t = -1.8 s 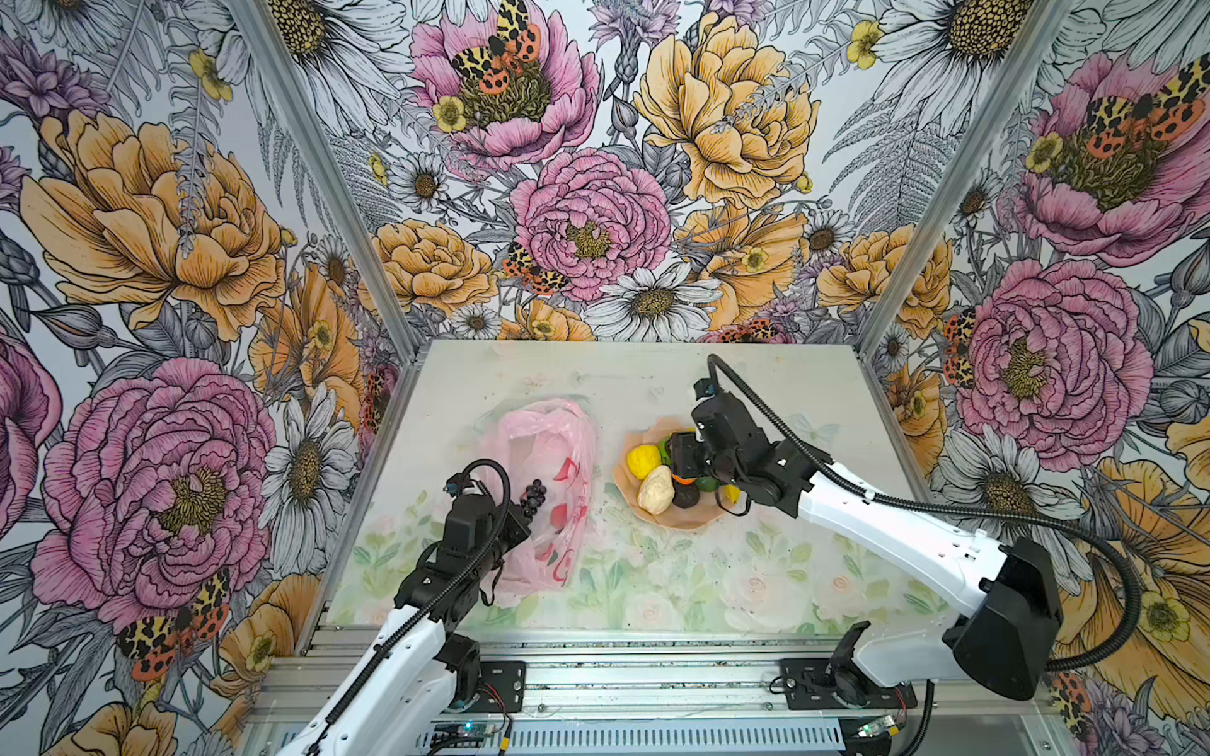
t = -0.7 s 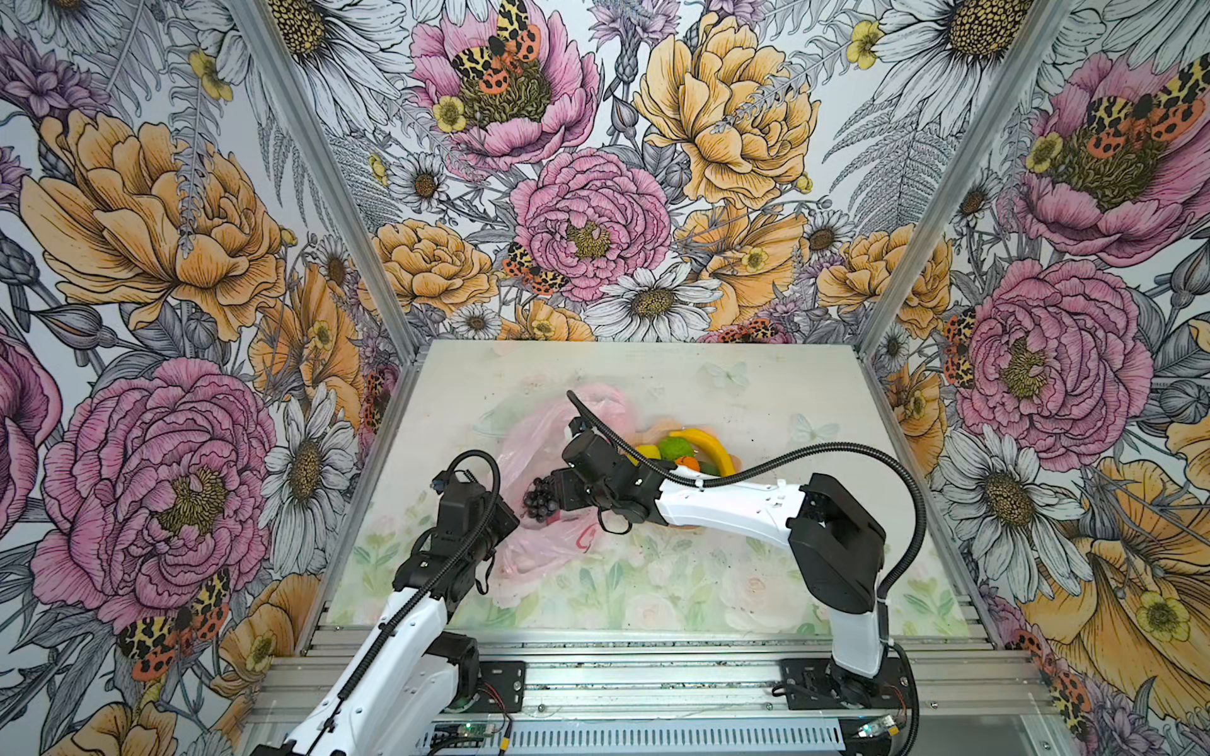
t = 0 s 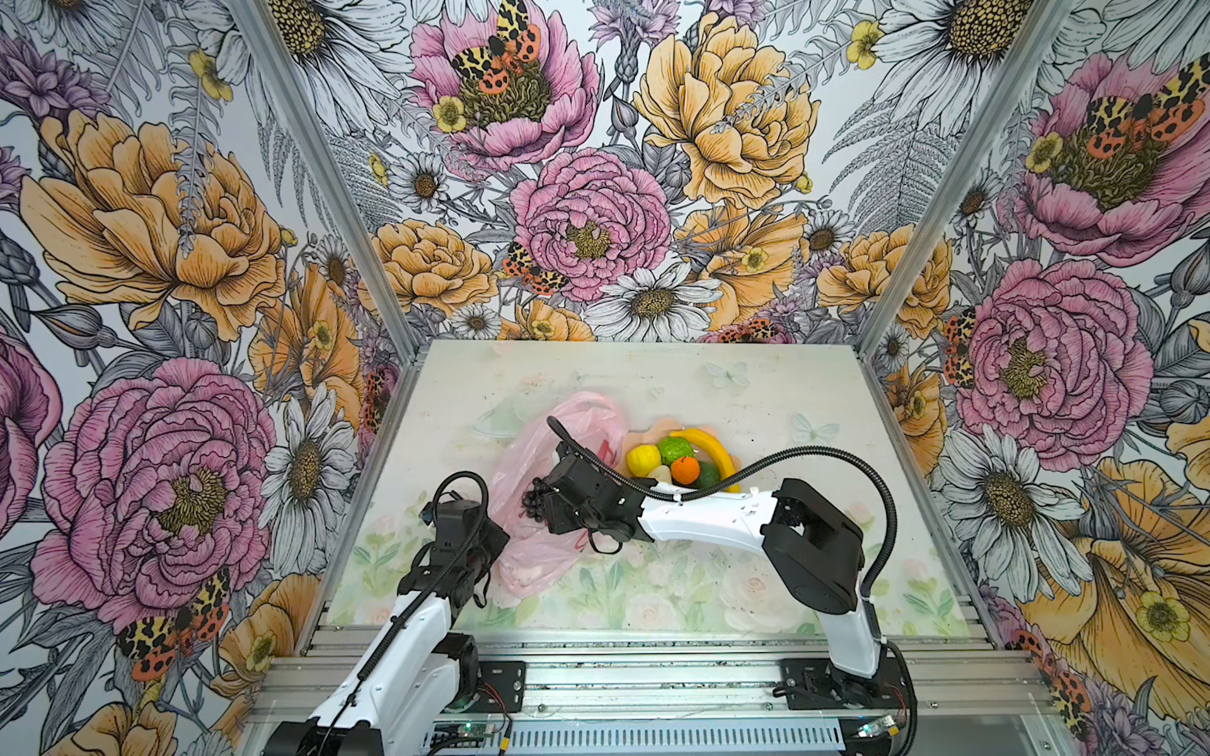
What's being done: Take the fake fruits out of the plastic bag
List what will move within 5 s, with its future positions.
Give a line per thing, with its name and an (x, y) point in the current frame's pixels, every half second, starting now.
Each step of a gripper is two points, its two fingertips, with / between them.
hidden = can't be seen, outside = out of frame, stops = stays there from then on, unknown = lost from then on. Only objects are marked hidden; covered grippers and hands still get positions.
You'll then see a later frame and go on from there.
dark grape bunch: (537, 503) (539, 503) (540, 505) (541, 507) (543, 508) (540, 506) (539, 505) (541, 496) (552, 476) (588, 460) (646, 471)
robot's left gripper: (494, 534)/(494, 534) (505, 532)/(505, 532) (523, 541)/(523, 541) (536, 544)/(536, 544) (533, 543)/(533, 543) (520, 538)/(520, 538) (515, 533)/(515, 533) (511, 533)/(511, 533) (501, 528)/(501, 528) stops
robot's right gripper: (544, 508)/(570, 502) (535, 496)/(580, 499) (538, 490)/(581, 501) (528, 488)/(567, 496) (532, 489)/(558, 493) (534, 490)/(555, 492) (540, 488)/(553, 489) (543, 478)/(555, 478) (551, 459)/(562, 458) (589, 438)/(601, 438) (650, 450)/(662, 451)

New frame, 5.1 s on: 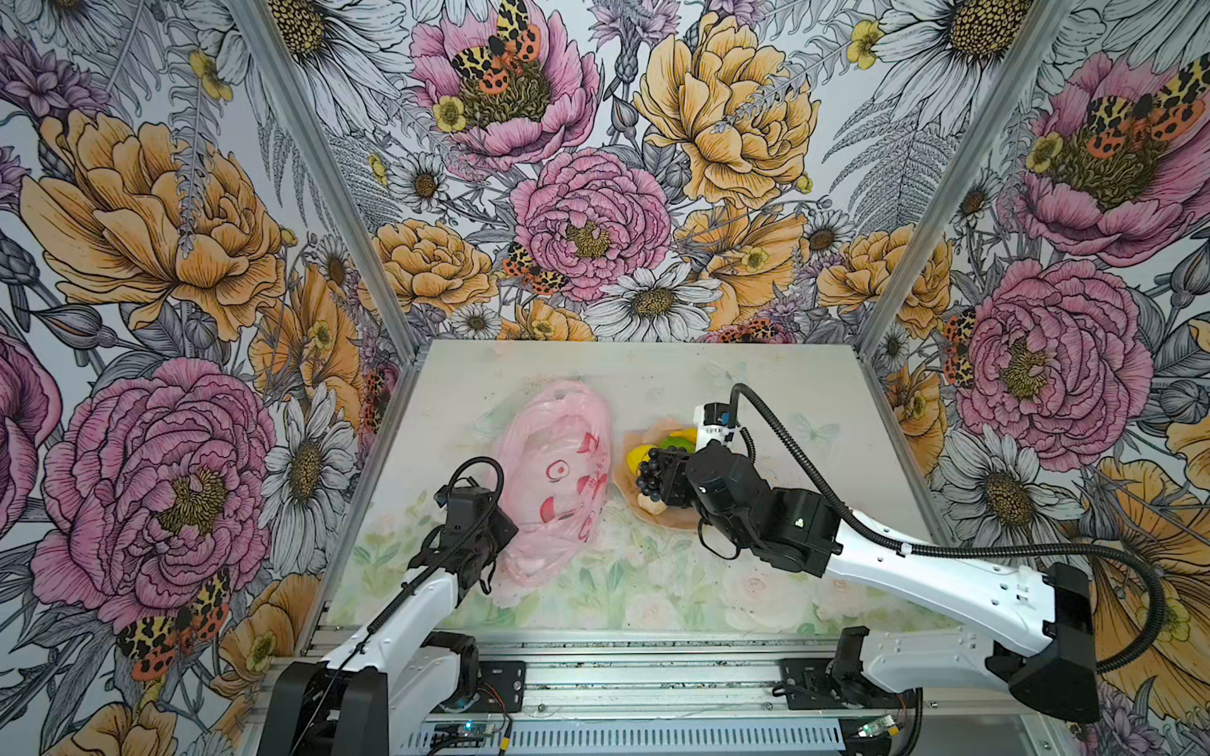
pink plastic bag: (554, 482) (554, 482) (554, 482) (554, 482) (554, 482) (554, 481) (566, 461) (601, 413) (647, 389) stops
dark grape bunch: (658, 474) (681, 490) (676, 494) (671, 499) stops
robot's left gripper: (502, 525)/(502, 525) (502, 525)/(502, 525) (502, 525)/(502, 525) (503, 525)/(503, 525) (503, 525)/(503, 525) (503, 525)/(503, 525) (506, 489)/(506, 489) (546, 401)/(546, 401) (596, 378)/(596, 378) (601, 359)/(630, 368) (588, 340)/(630, 343)
robot's right gripper: (660, 456)/(672, 457) (686, 472)/(699, 474) (685, 477)/(700, 480) (671, 478)/(687, 482) (665, 484)/(686, 489) (664, 484)/(693, 491) (688, 464)/(724, 474) (727, 453)/(760, 469) (734, 462)/(766, 479) (737, 475)/(778, 499) (715, 460)/(751, 483)

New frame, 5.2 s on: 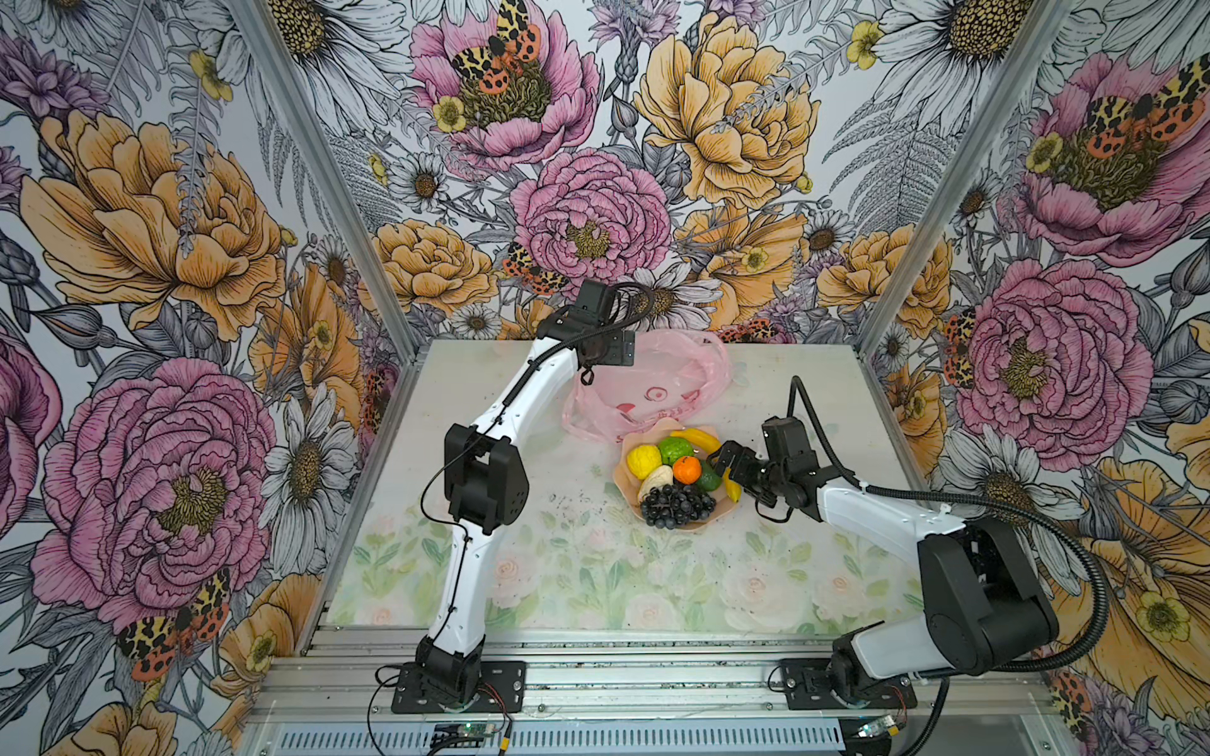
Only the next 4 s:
dark grape bunch: (677, 505) (669, 505) (654, 506) stops
peach-colored bowl: (675, 478) (667, 478) (650, 480) stops
yellow lemon: (645, 461) (637, 461) (620, 463) stops
green lime: (675, 452) (667, 452) (650, 452) stops
small orange: (686, 469) (679, 469) (661, 470) stops
yellow banana: (713, 457) (705, 457) (689, 457) stops
pale pear: (656, 488) (648, 488) (631, 488) stops
dark green avocado: (707, 474) (700, 474) (682, 474) stops
robot's left gripper: (585, 348)/(627, 350) (561, 379)/(605, 376) (513, 417)/(556, 402) (492, 442)/(535, 423) (440, 452)/(488, 427) (445, 451)/(496, 438) (456, 445)/(505, 440) (446, 440)/(492, 432) (447, 440)/(493, 432)
robot's right gripper: (708, 460)/(743, 483) (691, 453)/(721, 476) (670, 456)/(700, 477) (679, 455)/(713, 476) (738, 421)/(780, 437) (790, 428)/(847, 437) (799, 463)/(852, 472) (789, 443)/(839, 448) (795, 442)/(844, 450)

